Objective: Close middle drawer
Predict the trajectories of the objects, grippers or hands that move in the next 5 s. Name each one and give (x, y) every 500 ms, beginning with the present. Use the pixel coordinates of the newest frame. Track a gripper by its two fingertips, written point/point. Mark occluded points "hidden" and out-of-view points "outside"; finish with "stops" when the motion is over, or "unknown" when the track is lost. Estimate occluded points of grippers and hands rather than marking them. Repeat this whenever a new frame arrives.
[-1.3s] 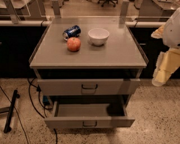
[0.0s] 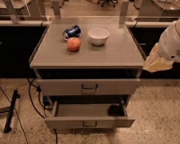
robot gripper: (144, 68)/(145, 65) (141, 78)/(142, 75) (138, 88)/(138, 85) (137, 98)/(137, 95) (137, 109)/(137, 105) (134, 119)/(134, 117) (132, 123)/(132, 121) (131, 127)/(130, 124) (127, 130)/(127, 128) (125, 131)/(124, 129) (122, 130)/(121, 128)

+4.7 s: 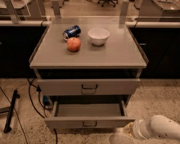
gray drawer with black handle: (89, 114) (89, 114) (89, 114) (89, 114) (89, 112) (89, 111) (89, 109) (89, 106) (89, 104) stops
robot gripper: (124, 132)/(123, 129) (120, 129)/(120, 127) (116, 128)/(116, 125) (115, 126)/(115, 123) (114, 123)/(115, 121) (114, 121)/(114, 118) (113, 117)/(113, 115) (111, 113)/(112, 111) (110, 109)/(111, 107) (109, 109)/(110, 107) (110, 116)/(111, 113)

